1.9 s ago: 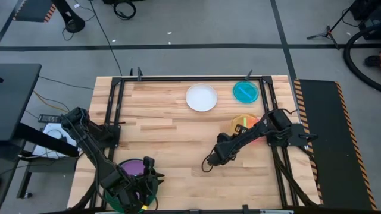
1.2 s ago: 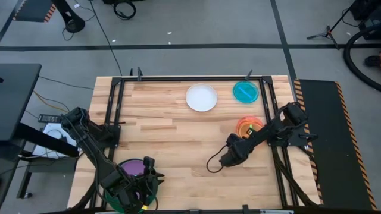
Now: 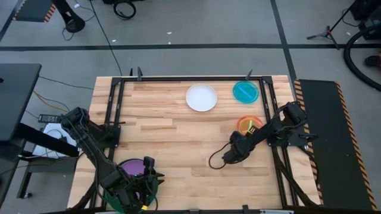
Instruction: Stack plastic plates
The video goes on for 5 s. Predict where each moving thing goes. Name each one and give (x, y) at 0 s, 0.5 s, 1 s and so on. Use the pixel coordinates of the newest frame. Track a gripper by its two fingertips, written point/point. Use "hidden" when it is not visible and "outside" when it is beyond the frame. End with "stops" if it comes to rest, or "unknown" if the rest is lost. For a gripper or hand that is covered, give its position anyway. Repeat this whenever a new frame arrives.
translucent orange plate: (251, 126) (250, 125) (250, 123) (252, 118) (249, 107) (248, 98) (245, 93) stops
translucent pink plate: (251, 127) (250, 125) (250, 124) (252, 119) (249, 108) (248, 99) (245, 93) stops
robot's right gripper: (248, 141)/(250, 138) (248, 139)/(251, 135) (247, 137)/(247, 137) (249, 130)/(249, 130) (252, 119)/(252, 119) (248, 110)/(248, 109) (244, 103)/(244, 103) (245, 101)/(245, 101) (245, 100)/(246, 98) (243, 107)/(246, 101) (243, 102)/(249, 98)

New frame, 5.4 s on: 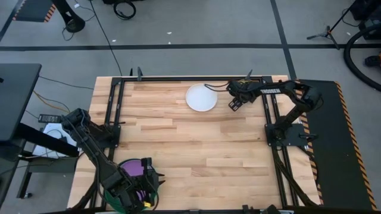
translucent orange plate: (247, 90) (246, 90) (247, 92) (228, 89) (217, 91) (209, 94) (203, 97) stops
translucent pink plate: (247, 90) (246, 90) (247, 92) (228, 89) (217, 91) (209, 94) (203, 97) stops
translucent teal plate: (247, 91) (246, 91) (247, 92) (228, 90) (217, 92) (209, 95) (203, 97) stops
robot's right gripper: (238, 101)/(243, 96) (240, 99)/(242, 98) (240, 99)/(240, 99) (226, 98)/(227, 97) (212, 108)/(212, 108) (207, 108)/(206, 108) (205, 109)/(205, 106) (202, 112)/(202, 106) (201, 115)/(202, 105) (205, 114)/(207, 106) (206, 113)/(207, 109)

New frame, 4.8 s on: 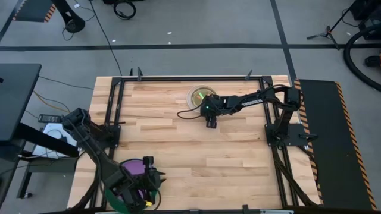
translucent orange plate: (204, 99) (210, 96) (204, 100) (187, 112) (170, 127) (164, 143) (167, 144) (171, 142) (171, 145) (174, 148) (175, 147)
translucent pink plate: (204, 99) (210, 96) (204, 100) (187, 112) (170, 127) (164, 143) (167, 144) (171, 142) (171, 145) (174, 148) (175, 147)
translucent teal plate: (204, 99) (210, 96) (204, 100) (187, 112) (170, 127) (164, 143) (167, 144) (171, 142) (171, 145) (174, 148) (175, 147)
white plate: (202, 99) (210, 97) (204, 101) (186, 112) (169, 126) (162, 142) (167, 142) (171, 140) (171, 144) (174, 147) (176, 146)
robot's left gripper: (166, 175)/(166, 179) (165, 181)/(164, 185) (150, 195)/(149, 199) (141, 169)/(142, 173) (124, 161)/(125, 165) (130, 153)/(130, 157) (135, 150)/(137, 159) (146, 152)/(148, 162) (154, 154)/(156, 165) (170, 161)/(169, 173) (173, 154)/(172, 168)
robot's right gripper: (205, 116)/(206, 109) (207, 111)/(207, 110) (203, 114)/(203, 114) (182, 124)/(182, 123) (175, 143)/(175, 142) (169, 161)/(169, 160) (176, 160)/(176, 160) (178, 156)/(178, 155) (179, 160)/(179, 159) (180, 165)/(180, 164) (182, 163)/(182, 162)

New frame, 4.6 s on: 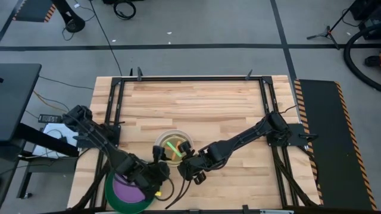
translucent orange plate: (174, 148) (176, 146) (177, 145) (175, 146) (170, 152) (175, 152) (173, 151) (164, 162) (150, 178) (138, 184) (137, 183)
translucent pink plate: (174, 148) (176, 146) (177, 145) (175, 146) (170, 152) (175, 152) (173, 151) (164, 162) (150, 178) (138, 184) (137, 183)
translucent teal plate: (174, 148) (176, 146) (177, 144) (175, 146) (170, 152) (175, 152) (173, 151) (164, 162) (150, 179) (138, 184) (137, 183)
white plate: (174, 147) (176, 146) (177, 144) (176, 145) (170, 152) (175, 152) (173, 150) (164, 162) (149, 180) (137, 185) (137, 184)
robot's left gripper: (172, 160)/(170, 173) (173, 155)/(172, 168) (174, 148)/(174, 160) (172, 145)/(173, 155) (171, 150)/(172, 159) (173, 148)/(173, 153) (172, 152)/(172, 153) (165, 159)/(165, 160) (141, 182)/(141, 184) (132, 188)/(132, 189) (134, 188)/(134, 190)
robot's right gripper: (181, 165)/(181, 164) (182, 160)/(181, 159) (182, 161)/(181, 160) (176, 164)/(176, 163) (175, 169)/(175, 168) (177, 170)/(177, 169) (176, 170)/(176, 165) (182, 176)/(179, 163) (188, 175)/(186, 162) stops

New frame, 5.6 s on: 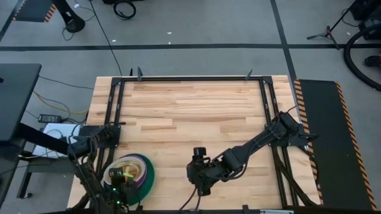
translucent orange plate: (126, 172) (124, 172) (127, 174) (126, 180) stops
translucent pink plate: (126, 172) (124, 172) (127, 174) (126, 180) stops
translucent teal plate: (126, 172) (124, 172) (127, 174) (126, 180) stops
white plate: (124, 172) (126, 173) (127, 175) (126, 181) stops
purple plate: (126, 176) (127, 175) (127, 177) (127, 183) stops
robot's left gripper: (121, 178)/(121, 180) (120, 177)/(121, 185) (124, 185)/(125, 194) (127, 190)/(128, 200) (132, 191)/(132, 201) (147, 185)/(147, 193) (156, 159)/(157, 164) (140, 134)/(140, 136) (147, 119)/(147, 121) (155, 103)/(155, 105) (147, 104)/(147, 106)
robot's right gripper: (189, 179)/(188, 166) (190, 181)/(188, 167) (189, 181)/(188, 167) (189, 181)/(188, 167) (189, 181)/(188, 167) (188, 181)/(187, 168) (185, 167)/(185, 157) (206, 145)/(207, 140) (206, 138)/(207, 134) (210, 140)/(210, 139) (242, 134)/(243, 134)

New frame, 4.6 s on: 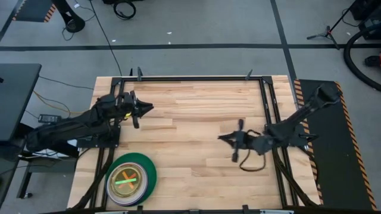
robot's left gripper: (154, 105)/(154, 106) (146, 105)/(147, 107) (149, 115)/(149, 117) (149, 121)/(149, 123) stops
robot's right gripper: (216, 138)/(216, 137) (243, 137)/(243, 137) (246, 139)/(246, 139) (246, 134)/(246, 134) (245, 127)/(246, 127) (244, 124)/(244, 124) (244, 124)/(245, 124) (241, 130)/(241, 129) (239, 140)/(239, 140) (240, 145)/(240, 145) (240, 145)/(240, 145)

